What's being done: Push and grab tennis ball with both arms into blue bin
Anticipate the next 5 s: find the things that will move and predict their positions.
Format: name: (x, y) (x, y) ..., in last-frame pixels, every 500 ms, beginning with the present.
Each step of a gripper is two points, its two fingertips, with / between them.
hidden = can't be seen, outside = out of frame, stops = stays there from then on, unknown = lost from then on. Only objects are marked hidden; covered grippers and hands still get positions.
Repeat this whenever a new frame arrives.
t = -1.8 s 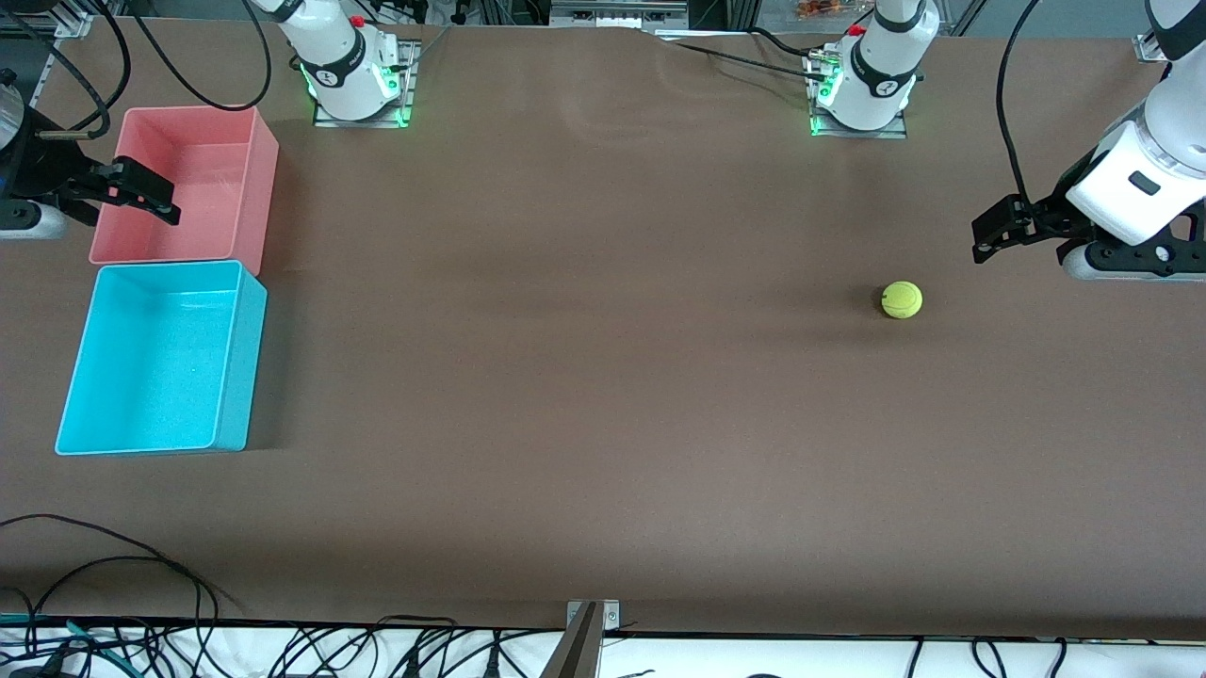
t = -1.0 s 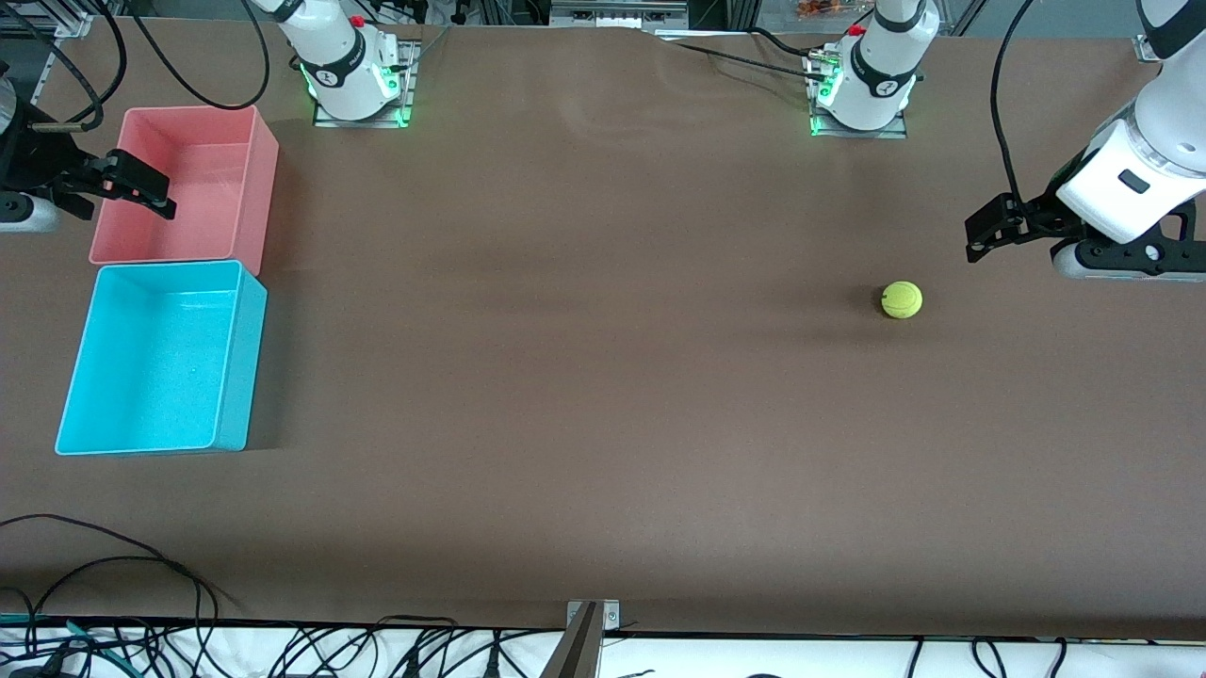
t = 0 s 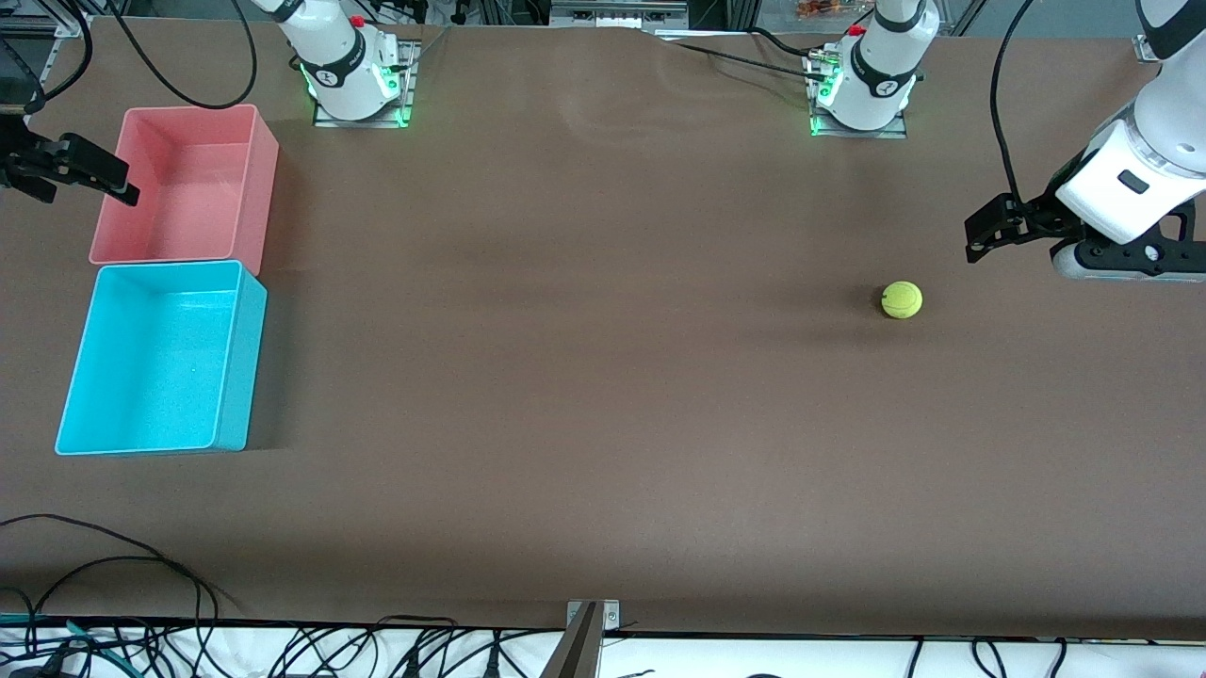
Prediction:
robot's left gripper: (972, 253)/(1049, 256) (972, 253)/(1048, 256) (972, 254)/(1048, 256) (971, 254)/(1048, 257) (971, 254)/(1047, 257) (971, 254)/(1047, 257) (971, 254)/(1047, 257) (971, 256)/(1023, 258) (976, 253)/(977, 253) (1013, 245)/(1014, 246) (1028, 261)/(1028, 262)

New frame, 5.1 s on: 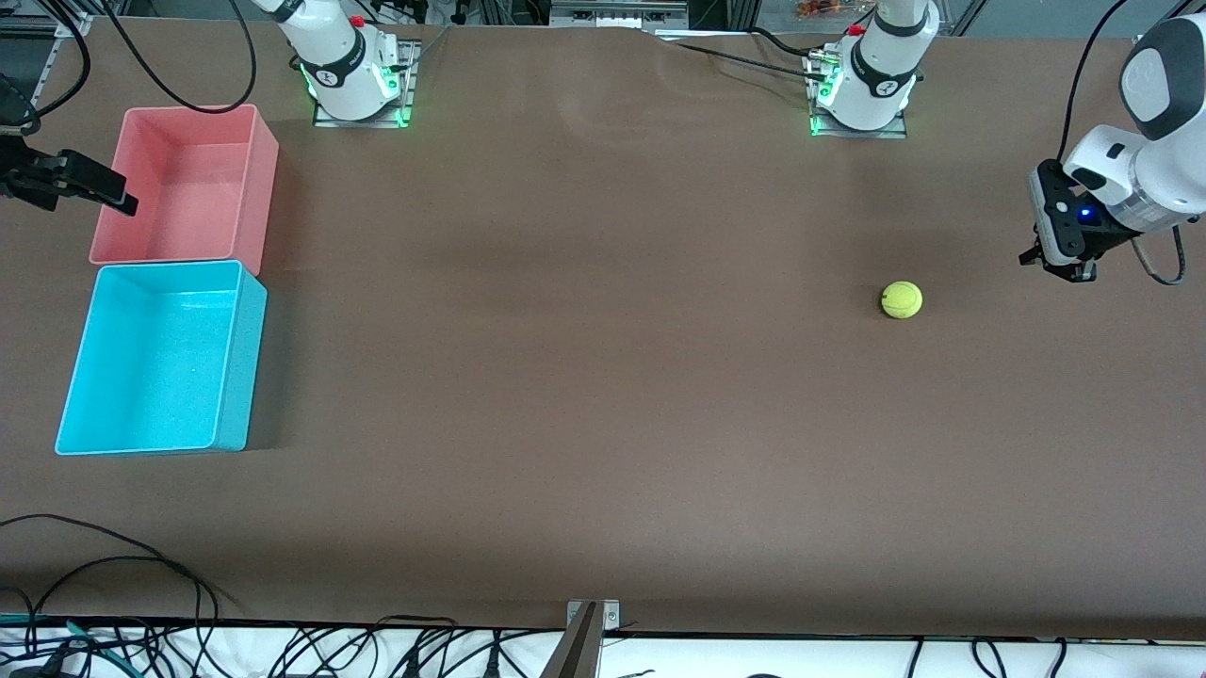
yellow tennis ball: (903, 299) (903, 299) (903, 299) (903, 299) (903, 299) (880, 299) (771, 288) (630, 273) (503, 262) (406, 258) (315, 255)
robot's left gripper: (1026, 261)/(1026, 262) (997, 263)/(997, 263) (975, 272)/(975, 273) (957, 289)/(957, 290) (966, 292)/(966, 292) (927, 302)/(927, 303) (808, 306)/(808, 306) (874, 314)/(874, 314) (949, 301)/(949, 302) (987, 316)/(988, 318) (990, 320)/(995, 323)
robot's right gripper: (58, 204)/(131, 208) (58, 207)/(132, 211) (65, 211)/(138, 214) (69, 211)/(142, 214) (69, 212)/(142, 215) (69, 212)/(142, 215) (74, 213)/(146, 215) (103, 221)/(175, 221) (121, 226)/(190, 225) (148, 237)/(216, 234) (154, 240)/(226, 236)

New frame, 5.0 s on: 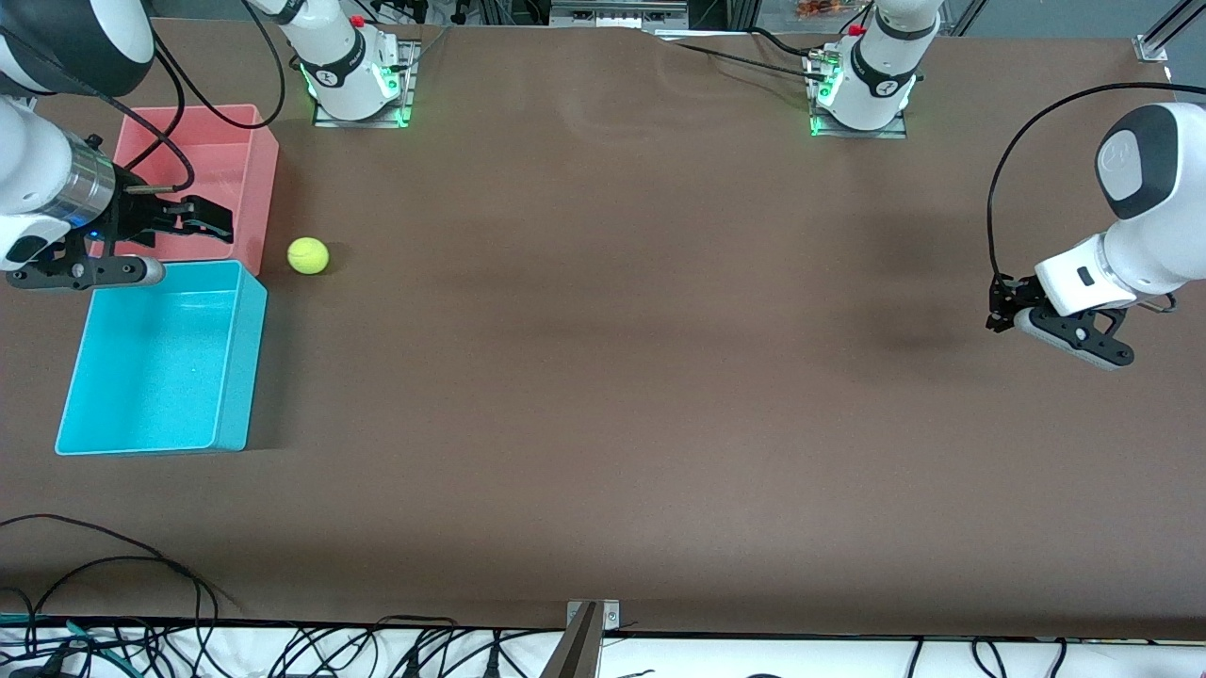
yellow tennis ball: (307, 254) (303, 256) (298, 258) (298, 258) (298, 258) (298, 258) (299, 259) (303, 262) (280, 274) (229, 284) (199, 293)
robot's left gripper: (990, 321)/(995, 324) (961, 316)/(984, 322) (971, 291)/(1040, 305) (999, 278)/(1075, 286) (1018, 263)/(1092, 268) (1029, 257)/(1107, 260) (1011, 253)/(1091, 259) (990, 237)/(1070, 247) (994, 233)/(1075, 244) (1003, 229)/(1084, 240) (1004, 227)/(1085, 238)
robot's right gripper: (155, 240)/(227, 236) (173, 238)/(242, 233) (219, 257)/(280, 252) (255, 251)/(309, 247) (262, 250)/(312, 247) (274, 255)/(322, 252) (277, 259)/(322, 257) (289, 263)/(321, 264) (280, 276)/(316, 278) (210, 290)/(251, 285) (184, 297)/(217, 288)

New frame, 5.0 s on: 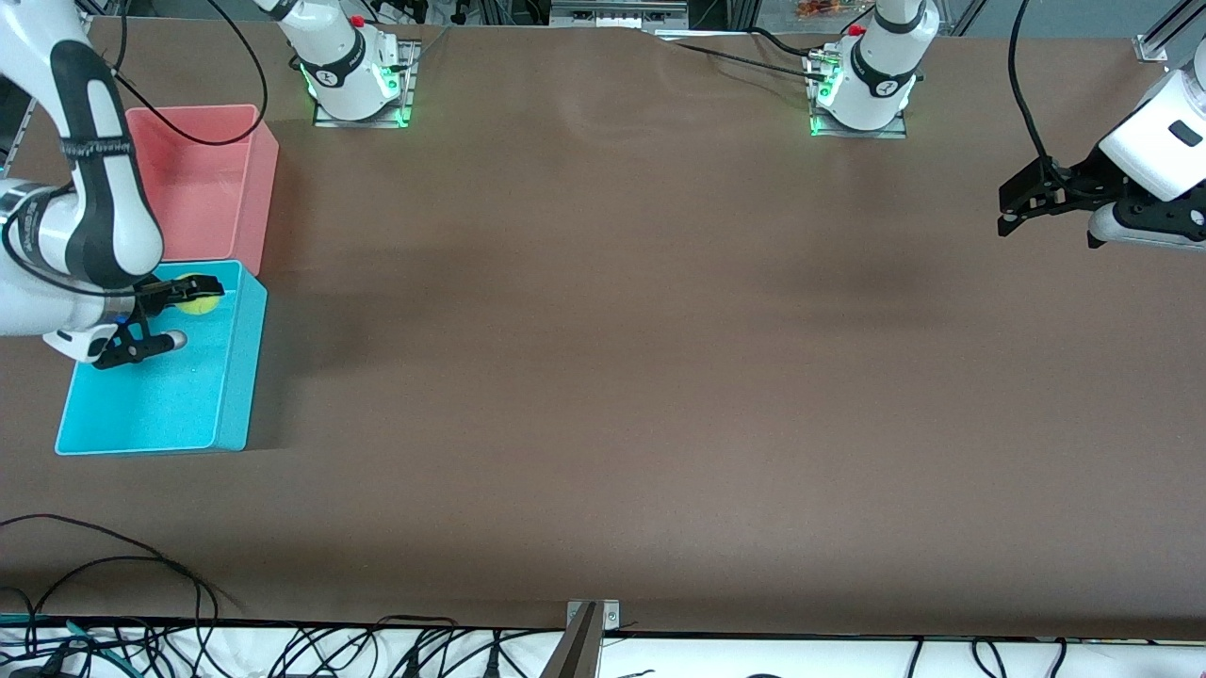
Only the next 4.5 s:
yellow tennis ball: (196, 294) (206, 305) (214, 302) (221, 299) stops
robot's right gripper: (187, 299)/(219, 290) (195, 309)/(225, 298) (181, 310)/(222, 295) (133, 313)/(178, 296) (98, 321)/(158, 307) (75, 316)/(143, 309) (56, 310)/(126, 308) (70, 268)/(140, 277) (92, 241)/(162, 249) (107, 238)/(177, 244)

